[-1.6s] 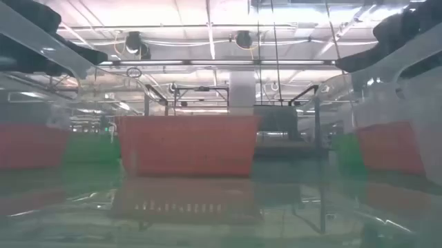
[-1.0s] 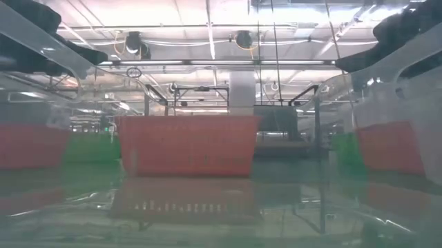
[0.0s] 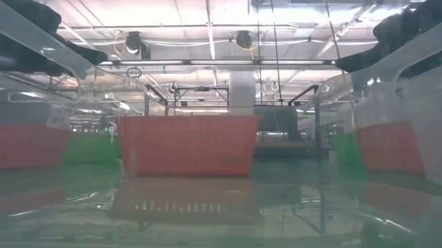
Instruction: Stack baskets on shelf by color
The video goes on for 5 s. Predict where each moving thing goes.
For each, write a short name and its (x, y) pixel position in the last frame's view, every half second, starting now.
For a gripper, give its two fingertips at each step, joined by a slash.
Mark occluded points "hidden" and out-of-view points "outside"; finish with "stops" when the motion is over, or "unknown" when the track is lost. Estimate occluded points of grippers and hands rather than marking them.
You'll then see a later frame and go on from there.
robot's left gripper: (107, 57)/(105, 56) (107, 57)/(105, 56) (107, 57)/(105, 56) (107, 57)/(105, 56) (107, 57)/(105, 56) (107, 53)/(105, 52) (101, 12)/(100, 9) (126, 46)/(126, 44) (157, 54)/(157, 52) (170, 63)/(171, 62) (175, 50)/(176, 50)
robot's right gripper: (334, 69)/(334, 69) (334, 69)/(334, 69) (334, 69)/(334, 69) (334, 64)/(334, 64) (328, 41)/(328, 41) (330, 30)/(330, 30) (324, 35)/(324, 41) (321, 34)/(324, 38) (310, 30)/(311, 39) (320, 72)/(323, 79) (360, 101)/(356, 105)

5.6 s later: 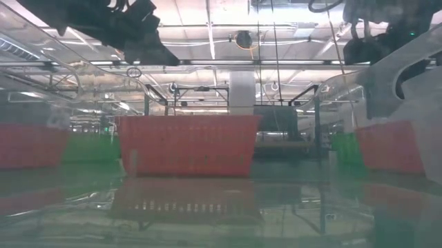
green plastic basket: (357, 149) (357, 149) (357, 149) (357, 149) (360, 148) (351, 107) (281, 47) (273, 90) (277, 114) (277, 124) (276, 130)
robot's left gripper: (178, 63)/(179, 63) (180, 62)/(181, 61) (178, 66)/(179, 66) (175, 74)/(176, 74) (175, 74)/(176, 74) (170, 84)/(171, 84) (169, 86)/(170, 85) (158, 99)/(158, 99) stops
robot's right gripper: (381, 109)/(373, 111) (382, 114)/(375, 115) (379, 130)/(373, 129) (377, 145)/(372, 144) (372, 143)/(371, 143) (349, 103)/(349, 103) (257, 10)/(257, 10) (250, 83)/(250, 83) (255, 112)/(256, 112) (250, 113)/(251, 114) (232, 90)/(235, 92)

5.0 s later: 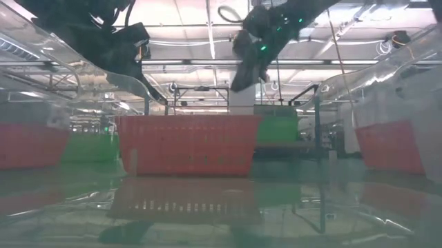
green plastic basket: (276, 130) (276, 130) (277, 130) (283, 130) (285, 130) (282, 130) stops
robot's left gripper: (157, 99)/(158, 99) (154, 102)/(155, 102) (157, 99)/(158, 99) (157, 99)/(158, 99) (157, 98)/(158, 98) (159, 97)/(159, 97) (163, 92)/(164, 92) (163, 92)/(163, 92) (162, 92)/(163, 92) (170, 81)/(171, 80) (180, 88)/(181, 87)
robot's right gripper: (232, 90)/(235, 92) (263, 93)/(261, 93) (284, 122)/(281, 121) (281, 123)/(281, 123) (280, 123)/(280, 123) (275, 111)/(274, 110) (267, 79)/(257, 76) (254, 116)/(243, 110) (261, 74)/(253, 67) (241, 91)/(235, 86) (256, 129)/(245, 124)

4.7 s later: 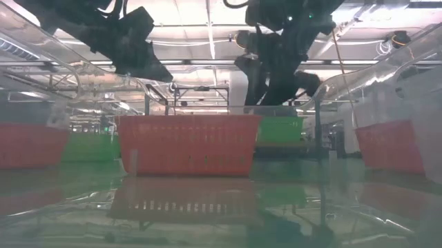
green plastic basket: hidden hidden (221, 107) (245, 67) (264, 80) (277, 99) (281, 112) (282, 118) (281, 122) (281, 126) (280, 127)
robot's left gripper: (171, 80)/(172, 79) (182, 93)/(183, 92) (180, 96)/(181, 96) (183, 84)/(184, 83) (184, 84)/(185, 83) (177, 96)/(178, 96) (177, 97)/(178, 96) (177, 97)/(178, 97) (177, 93)/(178, 92) (155, 59)/(156, 58) (133, 14)/(133, 12)
robot's right gripper: (253, 113)/(245, 109) (254, 136)/(242, 131) (246, 119)/(245, 118) (254, 53)/(254, 52) (262, 67)/(262, 67) (274, 96)/(274, 96) (277, 106)/(277, 106) (275, 107)/(274, 106) (253, 82)/(253, 82) (224, 72)/(225, 72) (177, 39)/(179, 42)

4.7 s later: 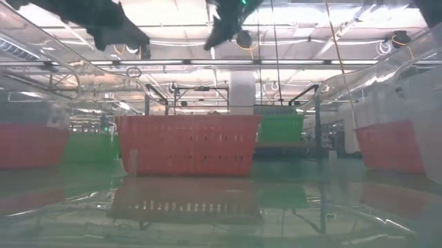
green plastic basket: (89, 147) (89, 147) (89, 147) (89, 147) (89, 147) (89, 147) (89, 148) (90, 147) (92, 141) (95, 133) (121, 91)
robot's left gripper: (148, 40)/(149, 39) (124, 4)/(125, 2) (121, 3)/(122, 1) (121, 5)/(121, 4) (121, 6)/(121, 5) (121, 3)/(121, 1) (121, 1)/outside stops
robot's right gripper: (206, 50)/(208, 51) (151, 43)/(154, 46) (105, 83)/(111, 79) (95, 106)/(101, 101) (97, 121)/(102, 114) (88, 116)/(94, 109) (93, 121)/(101, 111) (93, 137)/(100, 127) (100, 147)/(104, 137) (102, 141)/(102, 140) (81, 64)/(81, 64)

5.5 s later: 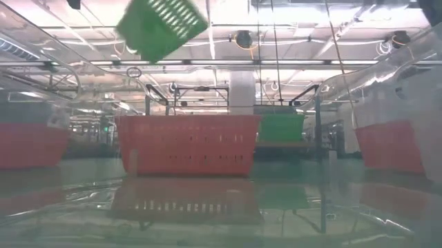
green plastic basket: (162, 25) (207, 55) (252, 85) (281, 109) (282, 120) (282, 124) stops
robot's left gripper: outside outside outside outside outside outside outside (152, 10)/(153, 9) (172, 17)/(173, 16) (181, 26)/(182, 25) (183, 29)/(183, 28)
robot's right gripper: outside (240, 48)/(240, 48) (263, 99)/(263, 99) (263, 96)/(263, 96) (264, 104)/(264, 104) (244, 29)/(246, 33) (254, 11)/(252, 20) (284, 45)/(278, 51) (340, 55)/(326, 62) (391, 82)/(375, 86) (394, 119)/(386, 119)

